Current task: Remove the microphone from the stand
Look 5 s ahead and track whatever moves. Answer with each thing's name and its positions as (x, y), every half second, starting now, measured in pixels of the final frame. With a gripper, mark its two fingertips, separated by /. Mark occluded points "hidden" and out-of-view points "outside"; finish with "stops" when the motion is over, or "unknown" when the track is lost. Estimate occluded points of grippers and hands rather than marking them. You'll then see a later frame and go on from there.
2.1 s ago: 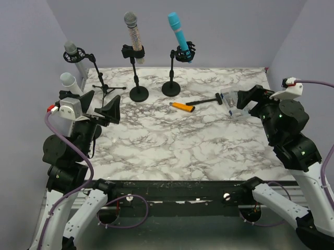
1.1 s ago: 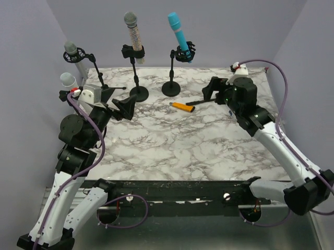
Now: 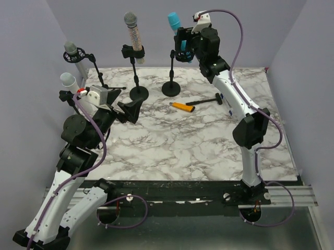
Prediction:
blue microphone: (181, 37) (181, 37) (181, 31) (183, 23) (209, 56) (215, 110) (212, 139) (210, 144) stops
robot's left gripper: (122, 89)/(142, 98) (123, 89)/(144, 97) (124, 89)/(145, 97) (126, 89)/(146, 98) (128, 90)/(148, 98) (134, 92)/(153, 102) (133, 94)/(153, 103) (133, 94)/(153, 103) (135, 94)/(154, 103) stops
robot's right gripper: (175, 37)/(194, 34) (176, 39)/(186, 36) (172, 35)/(179, 32) (178, 21)/(186, 18) (215, 52)/(223, 53) (214, 110)/(221, 111) (212, 140)/(219, 141) (207, 141)/(213, 142) (205, 141)/(216, 141) (200, 128)/(215, 129) (187, 79)/(202, 84)

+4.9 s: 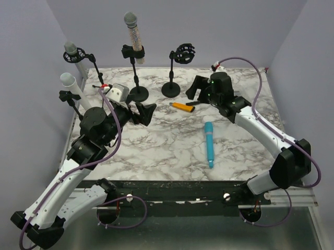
black stand with shock mount: (176, 71) (176, 71) (176, 71) (176, 71) (173, 70) (167, 70) (166, 77) (163, 96) (168, 115) (173, 126) (173, 126)
robot's left gripper: (136, 95)/(156, 104) (137, 95)/(157, 104) (138, 95)/(157, 105) (136, 94)/(156, 104) (135, 94)/(155, 103) (135, 94)/(155, 103) (134, 94)/(155, 102) (129, 94)/(150, 101) (119, 93)/(141, 99) (129, 95)/(151, 102) (144, 94)/(164, 102)
robot's right gripper: (188, 92)/(203, 95) (188, 53)/(197, 63) (184, 78)/(194, 84) (175, 83)/(188, 83) (170, 73)/(181, 73) (161, 72)/(170, 70) (159, 75)/(163, 73) (152, 98)/(155, 95) (158, 126)/(159, 122) (167, 147)/(172, 138) (177, 145)/(187, 140)

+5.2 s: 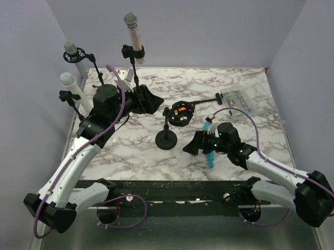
black stand with shock mount: (173, 126) (173, 126) (173, 126) (173, 128) (172, 132) (172, 132) (172, 132) (172, 132) (167, 128) (162, 108) (161, 89)
robot's left gripper: (148, 97)/(164, 99) (162, 111)/(170, 107) (165, 112)/(170, 108) (164, 115)/(168, 113) (162, 121)/(166, 119) (147, 107)/(160, 105) (142, 98)/(156, 101) (142, 89)/(157, 93) (135, 93)/(152, 97) (129, 95)/(147, 97) (127, 94)/(146, 96)
robot's right gripper: (184, 148)/(195, 146) (191, 143)/(203, 144) (192, 142)/(205, 143) (192, 142)/(206, 143) (191, 142)/(205, 143) (188, 135)/(201, 135) (185, 132)/(193, 133) (180, 129)/(182, 131) (176, 127)/(177, 128) (165, 104)/(166, 105) (170, 81)/(171, 83)

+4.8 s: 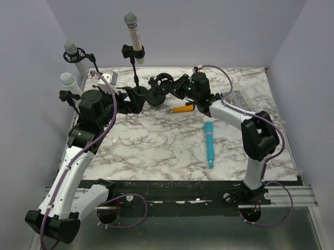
glitter microphone with silver head: (135, 37) (135, 37) (135, 37) (135, 37) (135, 37) (135, 37) (134, 39) (131, 45) (140, 69) (150, 87) (153, 87)
black stand with shock mount: (159, 90) (165, 87) (172, 85) (177, 83) stops
black stand with clip holder: (136, 73) (136, 73) (136, 73) (136, 73) (136, 73) (136, 73) (135, 74) (135, 79) (142, 103) (150, 120) (150, 120)
robot's left gripper: (128, 94)/(146, 96) (127, 94)/(145, 96) (125, 93)/(143, 95) (128, 96)/(147, 97) (128, 87)/(144, 87) (119, 48)/(137, 47) (124, 32)/(139, 32) (128, 36)/(135, 36) (138, 65)/(146, 66) (149, 86)/(157, 87) (144, 92)/(165, 95)
robot's right gripper: (165, 86)/(166, 88) (181, 80)/(182, 82) (179, 70)/(186, 80) (190, 101)/(198, 107) (193, 118)/(201, 117) (196, 125)/(203, 122) (198, 129)/(206, 127) (199, 130)/(208, 129) (198, 130)/(207, 130) (198, 129)/(209, 129) (190, 123)/(201, 120)

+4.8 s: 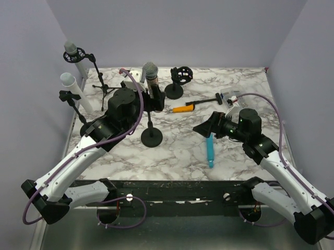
glitter microphone with silver head: (153, 86) (153, 87) (152, 87) (153, 87) (158, 90) (168, 96) (172, 98) (172, 98) (174, 94) (190, 91) (205, 110)
black stand with clip holder: (150, 120) (150, 120) (150, 120) (150, 120) (154, 123) (162, 129) (164, 130) (163, 130) (164, 130) (166, 128) (162, 126)
robot's left gripper: (146, 90)/(164, 92) (127, 99)/(149, 105) (103, 109)/(126, 109) (102, 110)/(126, 110) (120, 108)/(141, 115) (134, 99)/(151, 113) (148, 100)/(161, 114) (156, 104)/(167, 117) (161, 109)/(163, 112) (161, 108)/(165, 113) (152, 108)/(158, 113)
robot's right gripper: (194, 128)/(205, 127) (171, 115)/(185, 110) (144, 101)/(165, 94) (140, 92)/(159, 86) (150, 92)/(160, 88) (164, 100)/(173, 95) (164, 103)/(172, 97) (163, 103)/(171, 97) (164, 103)/(172, 97) (180, 76)/(191, 73) (200, 118)/(210, 117)

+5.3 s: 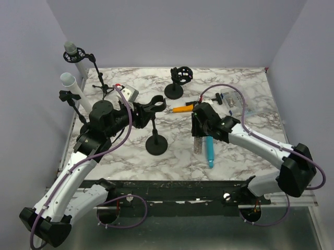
glitter microphone with silver head: (199, 131) (197, 142) stops
black stand with clip holder: (156, 126) (155, 125) (155, 126) (156, 126) (156, 126) (156, 126) (156, 128) (156, 132) (151, 122) (151, 88) (153, 77)
robot's left gripper: (147, 106)/(154, 111) (144, 106)/(152, 110) (141, 104)/(156, 113) (135, 101)/(153, 110) (138, 119)/(148, 111) (146, 120)/(150, 110) (148, 117)/(151, 112) (150, 124)/(152, 120) (151, 114)/(154, 110) (149, 75)/(152, 70) (154, 64)/(154, 59)
robot's right gripper: (193, 131)/(201, 130) (192, 142)/(199, 142) (187, 140)/(200, 140) (184, 131)/(200, 131) (181, 122)/(196, 121) (184, 130)/(198, 129) (183, 130)/(198, 129) (182, 131)/(197, 130) (183, 132)/(198, 130) (187, 130)/(202, 128) (188, 129)/(204, 127)

